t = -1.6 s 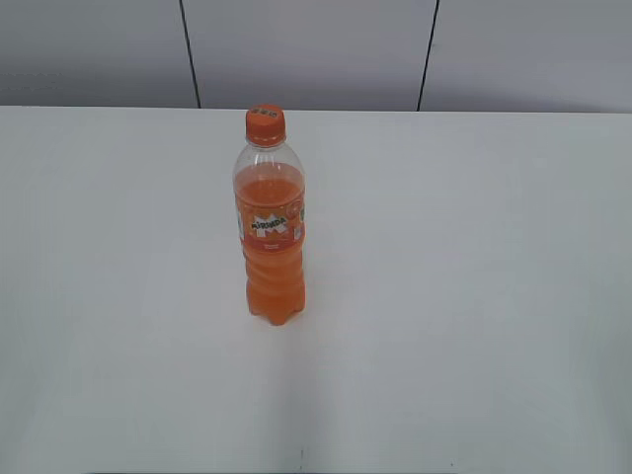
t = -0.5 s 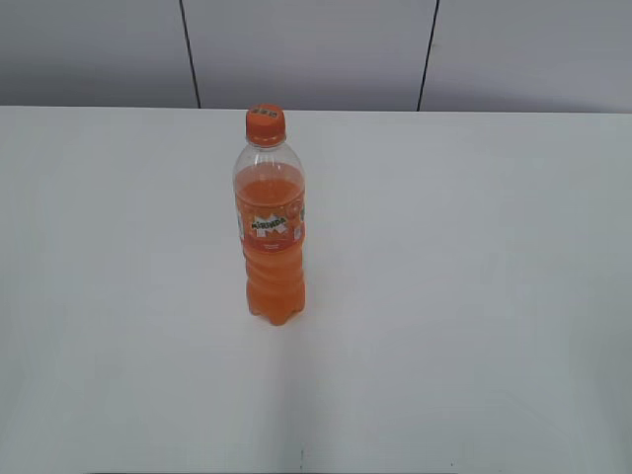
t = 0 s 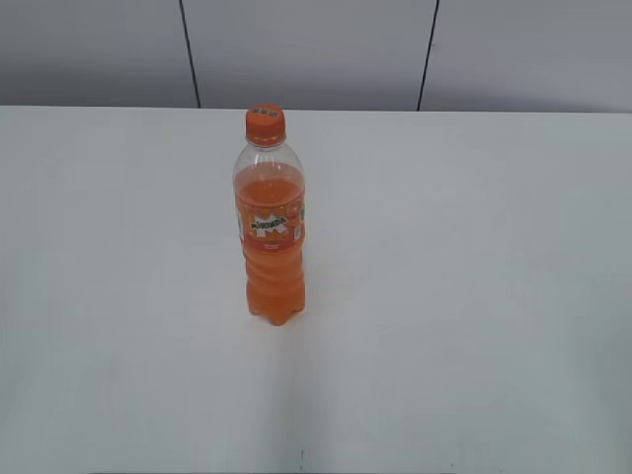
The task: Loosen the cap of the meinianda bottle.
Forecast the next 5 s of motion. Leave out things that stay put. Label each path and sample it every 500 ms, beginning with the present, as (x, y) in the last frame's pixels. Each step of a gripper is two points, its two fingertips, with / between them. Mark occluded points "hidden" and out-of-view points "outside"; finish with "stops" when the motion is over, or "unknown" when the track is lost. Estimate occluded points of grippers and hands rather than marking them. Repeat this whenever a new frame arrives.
left gripper: outside outside outside outside outside outside outside outside (133, 212)/(96, 187) (195, 282)/(174, 235) (231, 283)/(213, 230)

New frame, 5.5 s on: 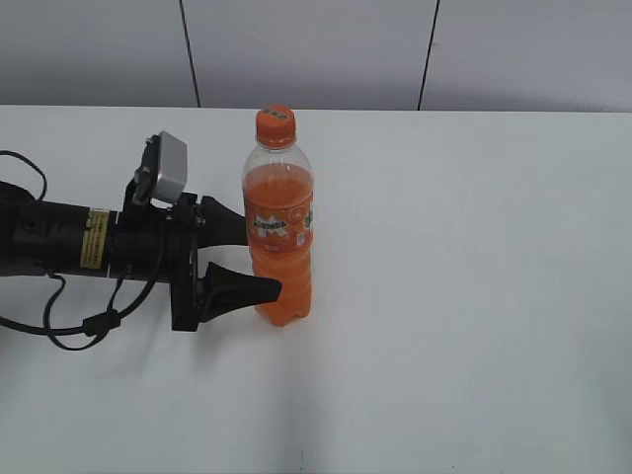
left gripper: (280, 289)/(265, 232) (294, 289)/(276, 234) (301, 284)/(284, 231) (307, 280)/(290, 228) stops
right gripper: outside outside outside outside outside outside outside (533, 27)/(594, 22) (377, 71)/(435, 58) (246, 111)/(305, 91) (253, 124)/(304, 105)

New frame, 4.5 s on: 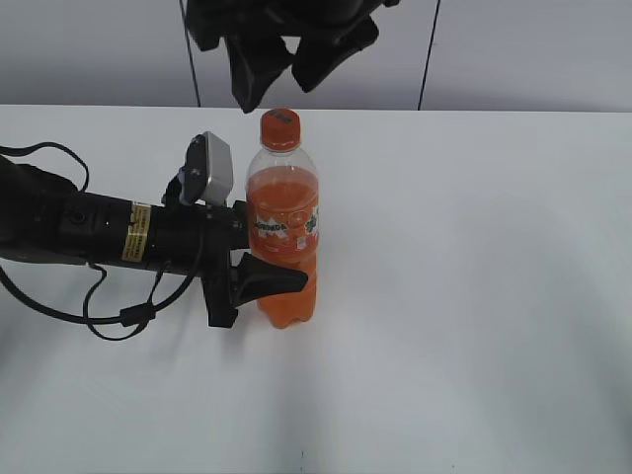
right gripper: (246, 111)/(305, 91) (252, 123)/(304, 105) (259, 136)/(304, 118) (265, 149)/(303, 132) (278, 151)/(286, 123) (287, 150)/(275, 117) (290, 143)/(279, 104) (277, 115)/(307, 83) (259, 103)/(332, 86) (256, 132)/(324, 116) (257, 147)/(313, 131)

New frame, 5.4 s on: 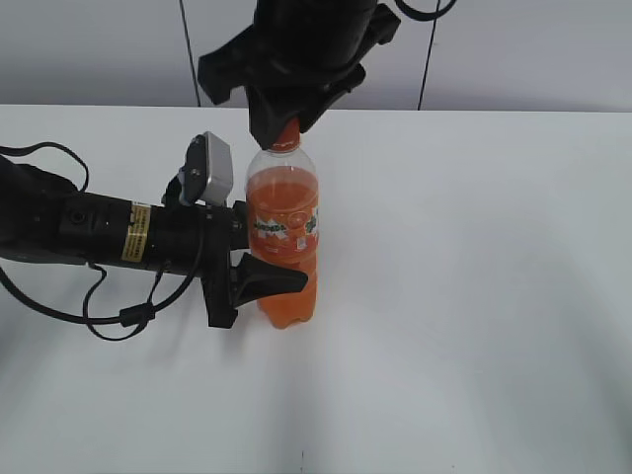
right gripper: (265, 148)/(302, 131) (281, 152)/(280, 120) (287, 152)/(268, 117) (289, 158)/(264, 105) (273, 119)/(300, 87) (260, 125)/(312, 106) (255, 133)/(319, 120) (261, 138)/(312, 122) (271, 139)/(294, 116) (280, 139)/(277, 111) (276, 125)/(281, 96)

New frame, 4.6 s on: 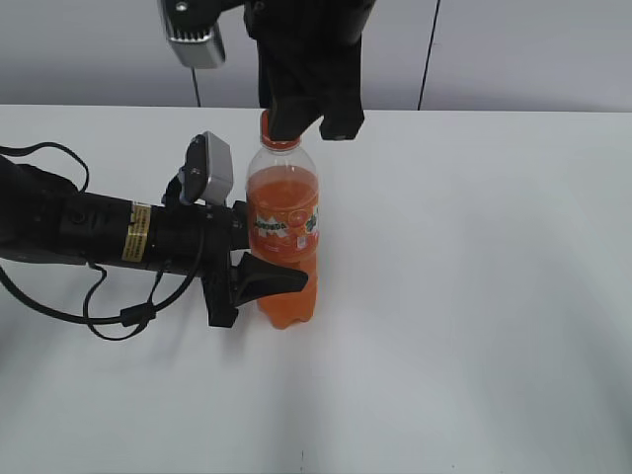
right gripper: (282, 139)/(272, 110) (274, 119)/(285, 91) (266, 100)/(298, 73) (254, 114)/(311, 91) (257, 132)/(312, 114) (266, 140)/(299, 120) (272, 144)/(284, 115) (282, 148)/(272, 113) (276, 134)/(282, 100) (262, 110)/(303, 80) (266, 92)/(331, 79)

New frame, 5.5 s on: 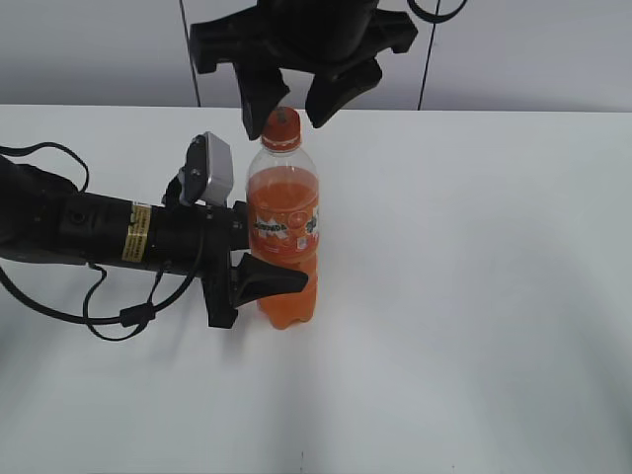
right gripper: (253, 138)/(316, 126) (261, 151)/(306, 140) (264, 162)/(290, 131) (277, 171)/(256, 131) (257, 164)/(238, 128) (248, 123)/(268, 87) (254, 110)/(303, 78) (258, 123)/(318, 101) (258, 133)/(318, 115) (254, 139)/(309, 124) (265, 138)/(306, 121)

